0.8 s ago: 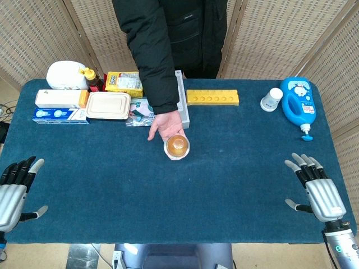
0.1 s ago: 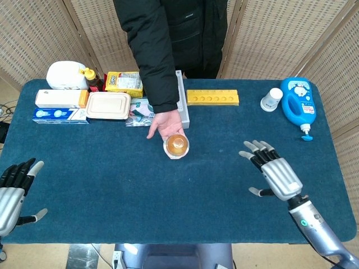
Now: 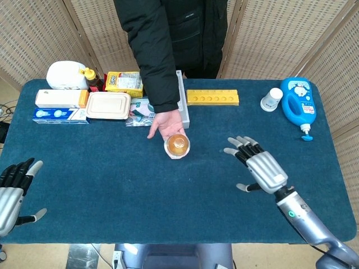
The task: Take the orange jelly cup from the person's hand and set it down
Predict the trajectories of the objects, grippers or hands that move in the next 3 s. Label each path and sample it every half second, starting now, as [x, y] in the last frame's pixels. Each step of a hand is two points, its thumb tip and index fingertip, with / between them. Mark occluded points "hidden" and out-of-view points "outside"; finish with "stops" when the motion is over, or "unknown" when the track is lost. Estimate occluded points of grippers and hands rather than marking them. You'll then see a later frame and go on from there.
orange jelly cup: [177, 146] [179, 145] [181, 144] [182, 143] [205, 145] [221, 158] [217, 163]
left robot hand: [46, 210]/[42, 162] [44, 207]/[39, 160] [42, 205]/[36, 157] [42, 203]/[35, 155] [43, 203]/[37, 156] stops
right robot hand: [237, 185]/[224, 150] [196, 168]/[180, 135] [189, 158]/[177, 133] [185, 154]/[175, 131] [208, 157]/[200, 133] [225, 168]/[217, 147] [234, 175]/[225, 142]
person's hand: [148, 138]/[171, 156] [150, 137]/[172, 155] [151, 136]/[173, 154] [149, 136]/[173, 153] [146, 136]/[170, 153] [140, 136]/[164, 153] [139, 136]/[161, 152]

